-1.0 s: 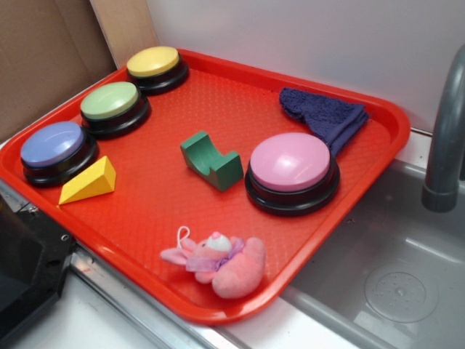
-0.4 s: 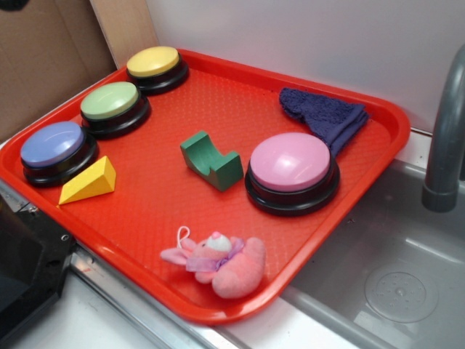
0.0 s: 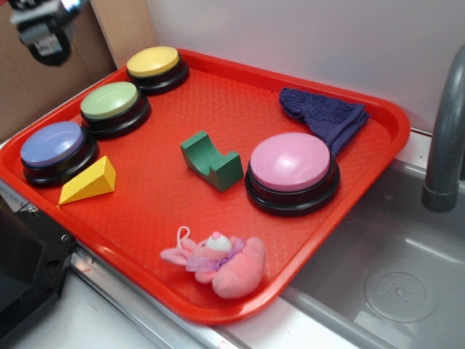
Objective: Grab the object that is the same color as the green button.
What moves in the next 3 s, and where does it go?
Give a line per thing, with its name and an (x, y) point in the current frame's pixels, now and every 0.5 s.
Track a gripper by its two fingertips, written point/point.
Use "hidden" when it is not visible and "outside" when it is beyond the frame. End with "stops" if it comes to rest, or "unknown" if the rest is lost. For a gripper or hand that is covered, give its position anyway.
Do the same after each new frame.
green arch block: (211, 161) (211, 161) (211, 161) (212, 161) (214, 161) (205, 146) (170, 84)
robot's right gripper: (80, 11)/(75, 44) (189, 72)/(162, 123) (232, 121)/(196, 162) (235, 141)/(197, 174) (231, 150)/(198, 177) (225, 148)/(196, 173) (175, 81)/(154, 104)

